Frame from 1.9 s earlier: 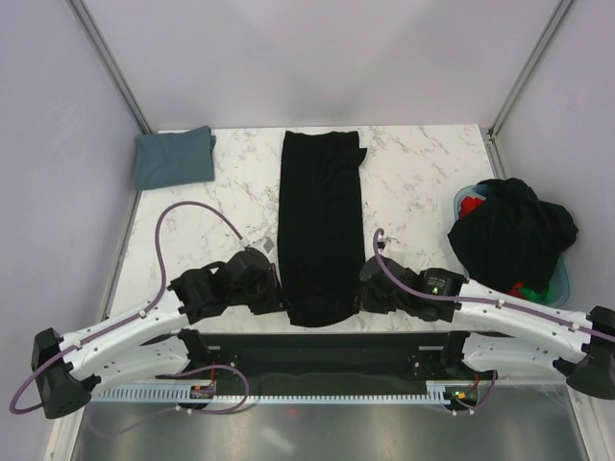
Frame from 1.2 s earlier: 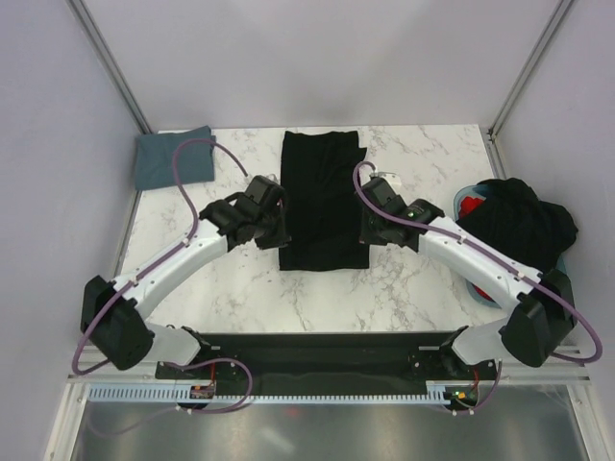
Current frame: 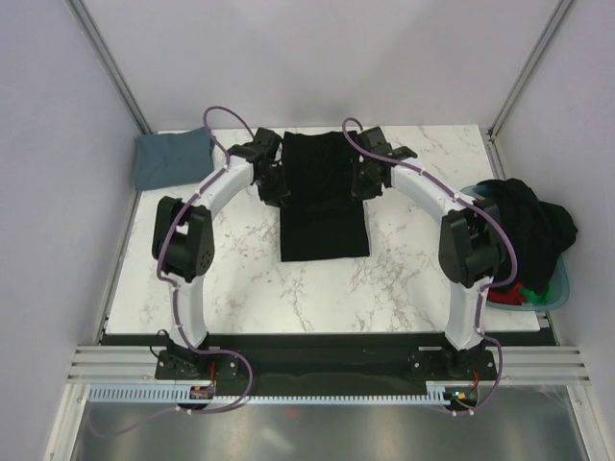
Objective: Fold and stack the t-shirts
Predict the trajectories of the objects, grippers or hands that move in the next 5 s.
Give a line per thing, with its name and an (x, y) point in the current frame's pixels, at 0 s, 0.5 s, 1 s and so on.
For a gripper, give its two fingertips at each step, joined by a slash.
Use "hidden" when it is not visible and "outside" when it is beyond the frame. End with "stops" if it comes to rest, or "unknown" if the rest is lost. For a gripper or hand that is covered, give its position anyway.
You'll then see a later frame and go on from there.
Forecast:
black t-shirt with blue star print: (323, 197) (323, 197) (323, 197) (322, 194) (321, 189) (321, 189) (321, 189) (321, 189) (321, 194) (320, 214) (319, 234)
robot's left gripper: (284, 206)/(288, 205) (259, 180)/(272, 173) (247, 241)/(262, 237) (230, 258)/(244, 255) (223, 256)/(253, 250) (253, 251)/(274, 242) (267, 251)/(283, 242) (279, 250)/(289, 244) (286, 248)/(286, 248) (286, 268)/(286, 268) (269, 270)/(269, 270)
robot's right gripper: (355, 197)/(357, 198) (357, 184)/(379, 190) (315, 223)/(334, 225) (306, 190)/(323, 193) (333, 174)/(353, 181) (352, 241)/(370, 248) (356, 248)/(366, 251) (360, 247)/(366, 249) (362, 249)/(362, 249) (369, 261)/(369, 261) (369, 269)/(369, 269)

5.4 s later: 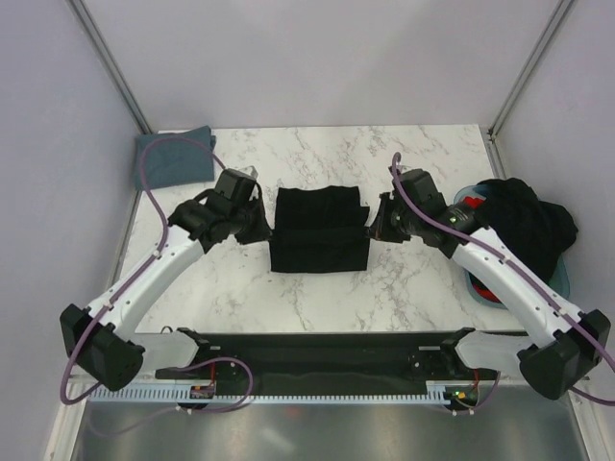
black t-shirt with blue star print: (320, 230) (322, 223) (320, 215) (320, 215) (320, 215) (321, 216) (313, 213) (262, 191) (223, 170) (197, 147) (187, 138)
robot's left gripper: (272, 235)/(272, 235) (277, 197)/(277, 197) (276, 187)/(278, 186) (255, 195)/(274, 186) (264, 203)/(283, 195) (281, 195)/(288, 193) (281, 194)/(281, 194) (221, 164)/(221, 164) (198, 129)/(198, 129) (184, 115)/(184, 115) (170, 102)/(170, 102)
robot's right gripper: (369, 233)/(369, 233) (372, 195)/(372, 195) (358, 176)/(358, 176) (357, 183)/(379, 191) (364, 233)/(388, 240) (370, 245)/(394, 252) (370, 254)/(394, 260) (375, 258)/(398, 264) (378, 264)/(401, 268) (379, 268)/(402, 272) (381, 277)/(406, 280)

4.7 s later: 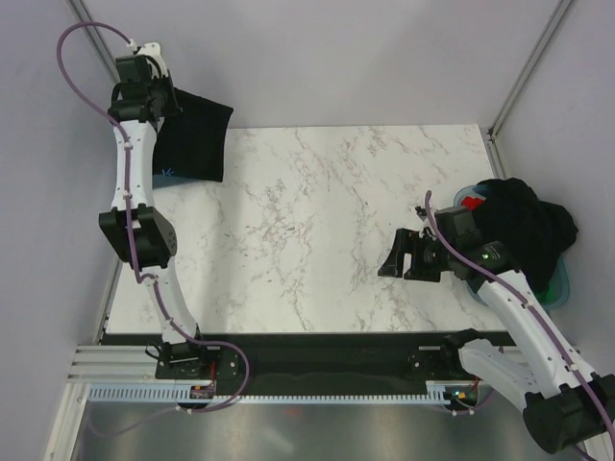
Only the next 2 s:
black t-shirt with blue star print: (189, 137) (186, 138) (176, 155) stops
robot's left gripper: (176, 104)/(176, 104) (171, 103)/(171, 103) (141, 122)/(168, 115) (159, 129)/(186, 118) (212, 177)/(239, 169)

